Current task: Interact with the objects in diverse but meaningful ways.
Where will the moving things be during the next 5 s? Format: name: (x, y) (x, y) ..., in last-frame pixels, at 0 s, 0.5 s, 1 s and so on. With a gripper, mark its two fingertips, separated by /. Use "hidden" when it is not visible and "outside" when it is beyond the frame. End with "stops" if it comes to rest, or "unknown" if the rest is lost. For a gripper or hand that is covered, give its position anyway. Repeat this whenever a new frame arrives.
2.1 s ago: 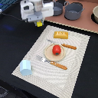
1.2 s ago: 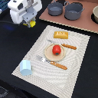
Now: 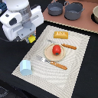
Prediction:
yellow butter box: (29, 36) (34, 44) (37, 48) (34, 45) (31, 39) (32, 39) (34, 42) (37, 44) (38, 45) (37, 45) (37, 45)
gripper: (27, 38)/(31, 35) (32, 45)/(36, 42) (37, 51)/(40, 48) (33, 46)/(37, 43) (29, 40)/(33, 37) (32, 40)/(34, 36) (35, 41)/(35, 37) (41, 41)/(40, 38) (41, 42)/(40, 39) (40, 42)/(38, 39) (40, 43)/(38, 40)

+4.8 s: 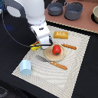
gripper: (40, 43)/(38, 40) (39, 41)/(37, 38) (34, 35)/(33, 32) (32, 39)/(32, 35) (29, 47)/(29, 43) (26, 54)/(27, 49) (23, 61)/(24, 57) (22, 68)/(23, 63) (23, 68)/(24, 63) (22, 69)/(23, 64) (22, 69)/(23, 64)

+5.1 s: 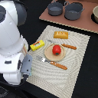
light blue milk carton: (26, 68) (31, 63) (42, 53) (50, 40) (52, 25) (53, 12) (48, 15) (47, 20) (46, 25) (45, 28) (45, 28)
red toy tomato: (57, 50) (57, 50) (57, 50) (58, 50) (60, 50) (56, 51) (59, 50) (60, 50) (59, 50) (58, 51) (57, 51)
gripper: (22, 69)/(23, 64) (26, 66)/(27, 61) (39, 52)/(39, 48) (48, 40)/(47, 36) (51, 22)/(49, 18) (52, 10)/(50, 7) (47, 13)/(46, 10) (45, 18)/(44, 15) (44, 24)/(45, 21) (44, 24)/(45, 22) (45, 19)/(47, 16)

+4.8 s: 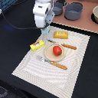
toy bread loaf: (61, 35) (61, 35) (61, 35) (61, 35) (61, 35) (61, 35) (61, 35) (61, 35) (62, 33) (62, 31) (62, 31)
gripper: (44, 23)/(46, 20) (48, 11)/(49, 8) (54, 9)/(56, 6) (58, 12)/(60, 9) (60, 18)/(62, 15) (62, 24)/(63, 21) (60, 31)/(61, 28) (61, 29)/(61, 26) (62, 27)/(62, 24) (62, 28)/(63, 25) (63, 29)/(63, 26)

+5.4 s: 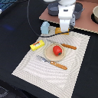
toy bread loaf: (62, 31) (62, 31) (62, 31) (62, 31) (62, 31) (62, 31) (62, 31) (62, 31) (64, 27) (62, 27) (55, 34)
gripper: (64, 27)/(64, 24) (64, 26)/(64, 23) (62, 28)/(63, 25) (61, 29)/(62, 26) (61, 29)/(61, 26) (61, 30)/(61, 27) (60, 30)/(61, 27) (61, 30)/(61, 27) (64, 24)/(64, 21) (61, 24)/(61, 21) (53, 31)/(54, 28)

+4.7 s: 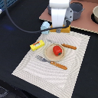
toy bread loaf: (60, 28) (51, 38) (42, 47) (35, 59) (31, 69) (32, 72) stops
gripper: (58, 26)/(59, 23) (50, 35)/(50, 31) (39, 46)/(40, 41) (31, 59)/(33, 54) (27, 69)/(29, 64) (29, 69)/(31, 64) (35, 62)/(38, 57) (48, 50)/(49, 45) (54, 44)/(57, 40) (56, 42)/(60, 39) (56, 43)/(60, 41)

